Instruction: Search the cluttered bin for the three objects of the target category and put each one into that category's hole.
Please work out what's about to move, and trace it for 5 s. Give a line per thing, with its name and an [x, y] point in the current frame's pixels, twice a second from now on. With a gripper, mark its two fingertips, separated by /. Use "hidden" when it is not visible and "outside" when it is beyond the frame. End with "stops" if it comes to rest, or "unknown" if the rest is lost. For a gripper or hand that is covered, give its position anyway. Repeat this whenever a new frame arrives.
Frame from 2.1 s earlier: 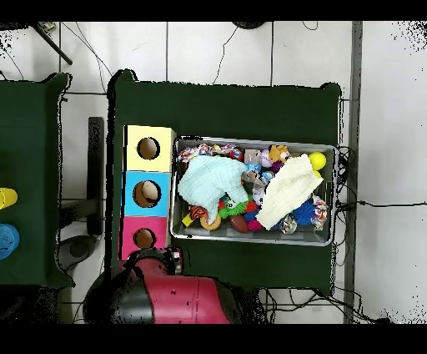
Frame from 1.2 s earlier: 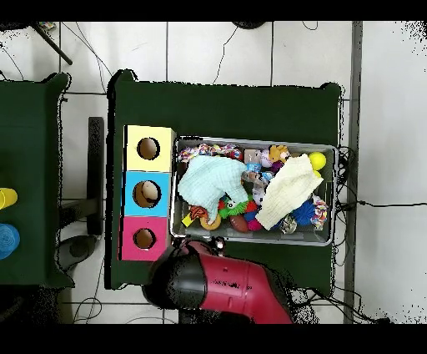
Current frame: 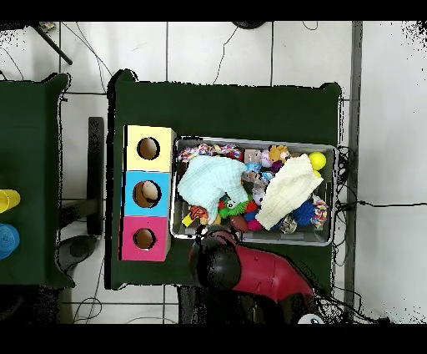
grey and blue plush toy: [253, 173] [253, 173] [253, 173] [253, 173] [253, 173] [253, 173] [254, 170] [257, 164] [259, 160] stops
yellow cup: [7, 200] [8, 200] [9, 198] [9, 198] [9, 198] [9, 198] [8, 201] [7, 205] [7, 209] [7, 206] [3, 203]
blue cup: [4, 241] [4, 241] [4, 241] [4, 241] [4, 241] [4, 241] [4, 241] [4, 242] [3, 243] [1, 230] [1, 227]
gripper: [214, 226]/[228, 227] [221, 217]/[234, 218] [218, 203]/[232, 203] [214, 188]/[228, 188] [236, 178]/[250, 179] [253, 175]/[266, 177] [255, 174]/[267, 176] [260, 168]/[272, 171] [261, 166]/[273, 169] [260, 165]/[272, 167] [255, 163]/[267, 165]

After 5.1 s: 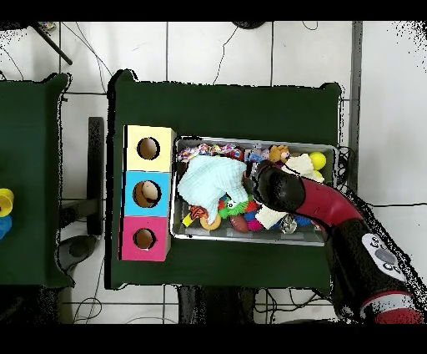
grey and blue plush toy: [256, 158] [254, 157] [252, 156] [252, 156] [243, 155] [235, 154] [234, 154] [233, 154] [233, 154] [231, 155] [230, 157]
light blue cloth: [211, 183] [211, 183] [211, 183] [211, 183] [210, 183] [208, 183] [207, 183] [206, 183] [204, 184] stops
gripper: [255, 163]/[268, 165] [253, 162]/[265, 164] [254, 163]/[262, 164] [254, 163]/[262, 164] [251, 163]/[259, 164] [244, 161]/[252, 162] [242, 160]/[250, 160] [241, 162]/[249, 162] [238, 164]/[247, 163] [237, 164]/[245, 164] [234, 165]/[242, 164]

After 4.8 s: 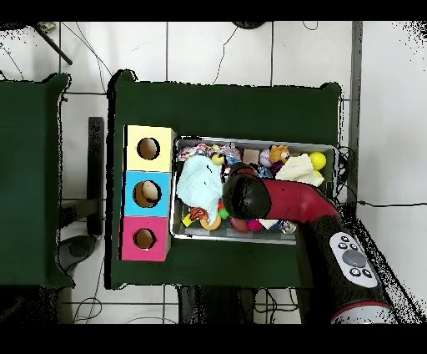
grey and blue plush toy: [230, 156] [230, 157] [233, 157] [234, 157] [233, 159] [234, 157] [235, 153] [232, 151] [229, 150] [225, 146] [214, 139]
light blue cloth: [202, 184] [201, 184] [202, 184] [203, 184] [203, 184] [203, 184] [204, 184] [205, 183] [206, 182] [207, 181] [210, 180]
gripper: [235, 165]/[243, 164] [232, 166]/[241, 165] [238, 165]/[246, 165] [237, 166]/[246, 166] [236, 169]/[244, 168] [238, 165]/[246, 165] [237, 157]/[246, 157] [234, 156]/[243, 156] [230, 159]/[239, 158] [227, 152]/[236, 152] [217, 146]/[226, 144]

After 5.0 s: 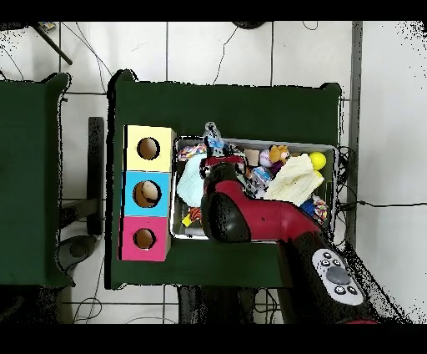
grey and blue plush toy: [214, 139] [202, 136] [197, 137] [196, 137] [194, 136] [190, 137] [186, 142] [179, 141] [175, 141] [168, 144] [159, 146]
gripper: [216, 145]/[225, 144] [204, 142]/[214, 141] [201, 144]/[211, 142] [200, 144]/[210, 142] [200, 141]/[210, 140] [194, 144]/[204, 142] [190, 148]/[199, 146] [183, 146]/[193, 143] [180, 145]/[189, 142] [172, 150]/[181, 146] [164, 151]/[172, 147]

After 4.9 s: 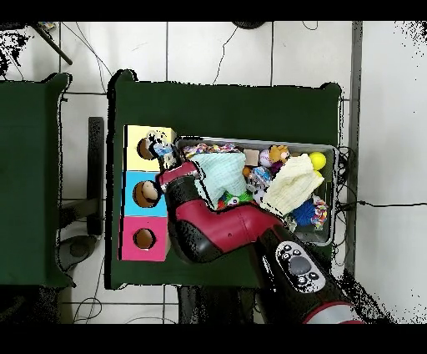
grey and blue plush toy: [161, 146] [153, 145] [148, 144] [151, 142] [149, 146] [142, 155] [134, 173] [132, 179] stops
yellow cup: hidden hidden hidden hidden hidden hidden [20, 222] [36, 219] hidden hidden [108, 202]
gripper: [166, 152]/[174, 147] [158, 151]/[166, 146] [154, 149]/[162, 145] [156, 146]/[165, 141] [156, 149]/[164, 144] [147, 161]/[154, 156] [140, 179]/[148, 173] [138, 184]/[145, 178] [138, 184]/[145, 178] [140, 183]/[148, 177] [144, 182]/[151, 176]

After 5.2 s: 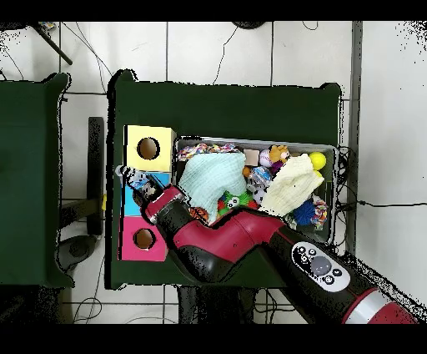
grey and blue plush toy: [135, 178] [125, 182] [121, 184] [121, 184] [121, 184] [121, 185] [119, 187] [119, 192] [121, 196] [127, 197] [132, 197]
gripper: [141, 184]/[148, 177] [135, 187]/[141, 180] [131, 188]/[138, 181] [131, 188]/[137, 181] [131, 188]/[137, 181] [131, 188]/[137, 181] [129, 192]/[136, 185] [127, 197]/[133, 189] [129, 199]/[135, 192] [134, 200]/[140, 193] [137, 200]/[143, 193]

